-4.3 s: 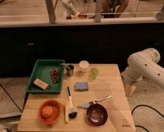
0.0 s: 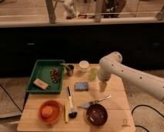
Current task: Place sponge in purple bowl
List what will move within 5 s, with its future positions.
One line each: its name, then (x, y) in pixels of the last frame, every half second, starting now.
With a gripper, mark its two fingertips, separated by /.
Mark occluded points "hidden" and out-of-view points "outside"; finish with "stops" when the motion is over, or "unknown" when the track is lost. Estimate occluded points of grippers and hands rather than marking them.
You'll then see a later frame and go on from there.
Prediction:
robot's right gripper: (102, 92)/(97, 76) (98, 92)/(95, 76) (96, 92)/(93, 77) (93, 93)/(91, 78) (91, 94)/(89, 80) (90, 94)/(88, 80) (89, 94)/(87, 81) (89, 95)/(87, 81) (89, 95)/(87, 81) (90, 94)/(87, 82) (90, 94)/(88, 83)

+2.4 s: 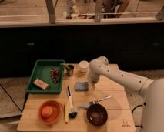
robot's right gripper: (90, 94)/(88, 80) (89, 94)/(87, 81) (90, 95)/(87, 81) (90, 95)/(87, 81) (90, 94)/(87, 82) (90, 94)/(88, 83) (90, 93)/(88, 83) (90, 90)/(89, 85) (92, 88)/(91, 84) (93, 92)/(91, 80) (92, 94)/(90, 79)

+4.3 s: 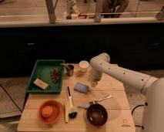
robot's right gripper: (93, 90)/(92, 81) (94, 93)/(91, 79) (91, 95)/(89, 81) (89, 95)/(87, 81) (88, 95)/(87, 81) (89, 93)/(87, 83) (88, 95)/(86, 81) (86, 96)/(84, 82) (84, 95)/(82, 85) (84, 91)/(83, 89) (85, 89)/(85, 89)

